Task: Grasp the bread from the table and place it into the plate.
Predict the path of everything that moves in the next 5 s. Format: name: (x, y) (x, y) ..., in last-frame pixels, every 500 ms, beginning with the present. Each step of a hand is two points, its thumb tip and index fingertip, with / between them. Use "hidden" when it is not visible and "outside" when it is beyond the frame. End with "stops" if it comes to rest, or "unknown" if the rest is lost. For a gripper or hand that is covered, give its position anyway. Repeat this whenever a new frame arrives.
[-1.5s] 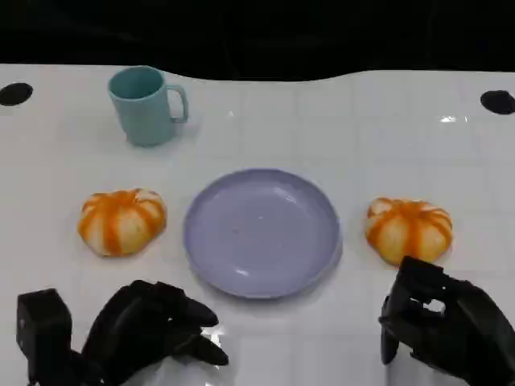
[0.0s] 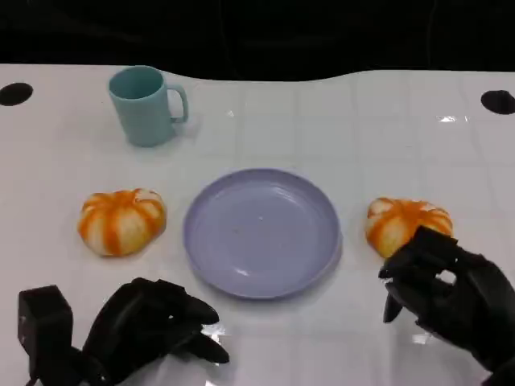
orange striped bread bun: (409, 232) (409, 232) (409, 232) (409, 232) (409, 232) (408, 232) (405, 227) (399, 215) (390, 191) (344, 192) (292, 210)
right robot hand: (386, 321)/(380, 276) (388, 290)/(378, 226) (405, 285)/(391, 196) (407, 277)/(387, 186) (404, 275)/(380, 192) (407, 274)/(385, 201) (405, 265)/(387, 202) (395, 251)/(381, 200) (384, 228)/(375, 180) (345, 230)/(329, 182) (298, 246)/(275, 200)

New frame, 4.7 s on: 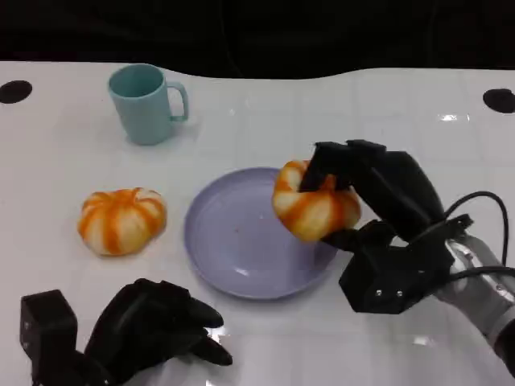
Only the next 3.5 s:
orange striped bread bun: (316, 201) (275, 216) (262, 216) (253, 230) (245, 243) (238, 253) stops
right robot hand: (321, 238)/(299, 191) (283, 252)/(258, 206) (268, 253)/(239, 191) (284, 254)/(259, 201) (300, 255)/(279, 210) (321, 263)/(309, 231) (365, 308)/(369, 293) (391, 367)/(385, 323)

